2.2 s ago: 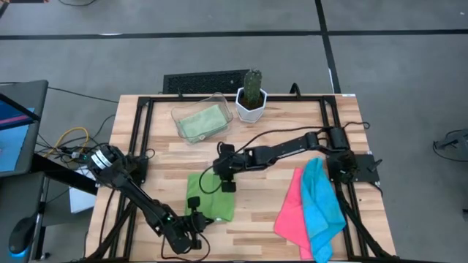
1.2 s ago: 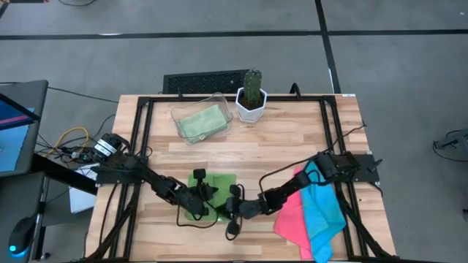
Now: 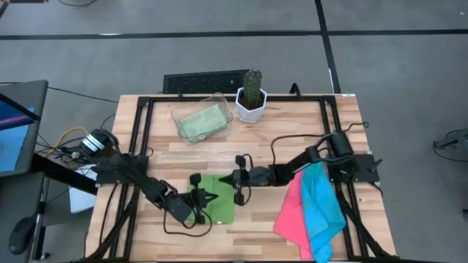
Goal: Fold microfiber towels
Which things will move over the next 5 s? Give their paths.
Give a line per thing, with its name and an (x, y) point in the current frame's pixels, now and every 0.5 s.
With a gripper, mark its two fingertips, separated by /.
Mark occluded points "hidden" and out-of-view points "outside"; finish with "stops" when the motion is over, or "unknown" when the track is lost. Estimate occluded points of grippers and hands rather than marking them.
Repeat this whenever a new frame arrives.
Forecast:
robot's left gripper: (218, 196)/(218, 196) (222, 205)/(222, 205) (222, 205)/(222, 205) (222, 206)/(222, 206) (216, 199)/(216, 199) (210, 193)/(210, 193) (197, 186)/(197, 186) (190, 171)/(192, 176) (190, 172)/(191, 179) (195, 182)/(196, 182) (202, 181)/(202, 181)
robot's right gripper: (219, 181)/(219, 180) (219, 175)/(219, 174) (215, 174)/(215, 174) (212, 171)/(212, 171) (213, 213)/(213, 212) (208, 223)/(208, 222) (205, 214)/(205, 212) (220, 206)/(219, 200) (223, 207)/(223, 201) (225, 198)/(225, 193) (219, 182)/(219, 181)

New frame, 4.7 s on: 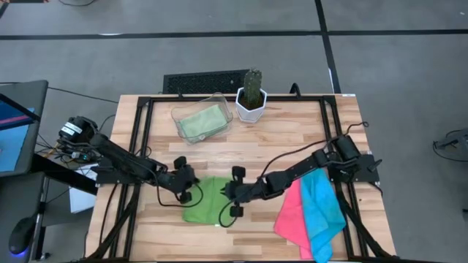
robot's left gripper: (199, 181)/(199, 181) (204, 179)/(204, 179) (204, 177)/(204, 177) (209, 174)/(209, 175) (215, 175)/(215, 175) (219, 176)/(219, 176) (220, 174)/(220, 174) (225, 181)/(225, 181) (229, 178)/(229, 178) (229, 178)/(229, 179) (232, 175)/(235, 182)
robot's right gripper: (220, 192)/(221, 189) (219, 181)/(219, 180) (216, 181)/(216, 180) (216, 179)/(217, 178) (217, 179)/(217, 179) (219, 178)/(219, 177) (228, 187)/(228, 186) (230, 185)/(230, 184) stops

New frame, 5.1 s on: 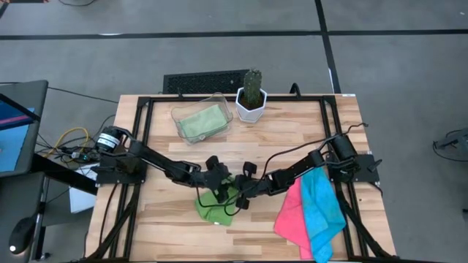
bright green towel: (218, 202) (218, 202) (219, 202) (221, 202) (224, 203) (227, 203) (227, 203) (227, 204) stops
robot's left gripper: (232, 175)/(235, 183) (203, 185)/(206, 193) (198, 194)/(201, 202) (200, 198)/(201, 203) (208, 209)/(208, 209) (223, 210)/(223, 211) (229, 217)/(229, 218) (232, 216)/(232, 226) (222, 202)/(223, 211) (220, 192)/(221, 199) (222, 184)/(224, 190)
robot's right gripper: (231, 185)/(232, 184) (232, 186)/(232, 185) (232, 186)/(232, 185) (231, 186)/(232, 185) (230, 185)/(231, 185) (234, 184)/(234, 183) (232, 188)/(233, 186) (230, 191)/(230, 190) (229, 218)/(228, 217) (239, 222)/(239, 220) (226, 188)/(227, 187)

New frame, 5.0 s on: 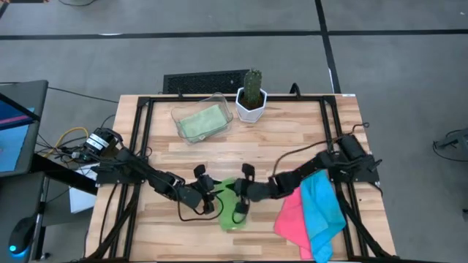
bright green towel: (231, 204) (229, 198) (228, 194) (229, 193) (229, 192) (228, 191) (228, 190) (227, 190) (229, 192) (230, 191) (231, 195)
robot's left gripper: (222, 184)/(224, 190) (222, 185)/(223, 192) (224, 181)/(225, 187) (224, 173)/(226, 180) (221, 169)/(223, 175) (221, 168)/(223, 174) (221, 169)/(223, 175) (220, 162)/(222, 169) (222, 181)/(223, 185) (232, 199)/(232, 200) (230, 205)/(230, 205)
robot's right gripper: (226, 188)/(227, 187) (227, 175)/(227, 174) (230, 191)/(230, 190) (232, 206)/(232, 206) (224, 213)/(224, 212) (227, 222)/(226, 221) (223, 215)/(223, 215) (224, 216)/(224, 215) (224, 201)/(224, 201) (223, 176)/(223, 176) (225, 160)/(225, 159)

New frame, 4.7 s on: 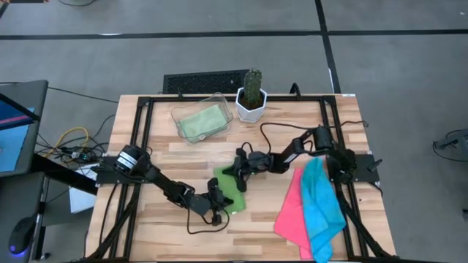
bright green towel: (230, 190) (231, 198) (231, 205) (226, 204) (225, 202) (226, 199) (220, 194) (217, 180) (201, 131) (203, 111) (191, 115)
robot's left gripper: (232, 203)/(232, 203) (228, 212)/(228, 212) (220, 220)/(220, 220) (215, 213)/(215, 213) (216, 212)/(216, 212) (216, 211)/(216, 211) (211, 198)/(211, 198) (195, 199)/(195, 199) (185, 204)/(185, 204) (174, 204)/(174, 204) (168, 201)/(168, 201)
robot's right gripper: (224, 172)/(224, 171) (227, 164)/(227, 162) (232, 178)/(232, 168) (233, 182)/(235, 172) (233, 185)/(235, 174) (234, 187)/(235, 179) (235, 184)/(235, 183) (223, 166)/(223, 165) (208, 133)/(208, 132) (208, 103)/(208, 103) (194, 106)/(194, 106)

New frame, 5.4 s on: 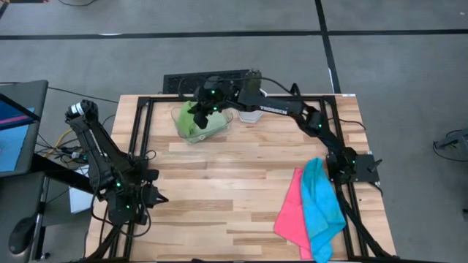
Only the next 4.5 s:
bright green towel: (188, 118) (192, 117) (199, 118) (202, 118) stops
blue towel: (321, 210) (321, 210) (321, 210) (321, 210) (321, 210) (321, 210) (321, 210) (321, 210) (322, 210) (312, 216)
robot's left gripper: (168, 200)/(168, 200) (168, 196)/(168, 196) (168, 196)/(168, 196) (168, 196)/(168, 196) (174, 188)/(174, 188) (198, 185)/(198, 191) (236, 193)/(234, 203) (246, 191)/(244, 201) (246, 190)/(243, 199) (255, 175)/(251, 184)
robot's right gripper: (189, 111)/(189, 111) (198, 106)/(198, 106) (212, 111)/(213, 109) (214, 105)/(217, 99) (222, 126)/(223, 122) (281, 158)/(285, 151) (311, 197)/(320, 192) (312, 200)/(320, 197) (319, 200)/(320, 199) (309, 210)/(309, 209)

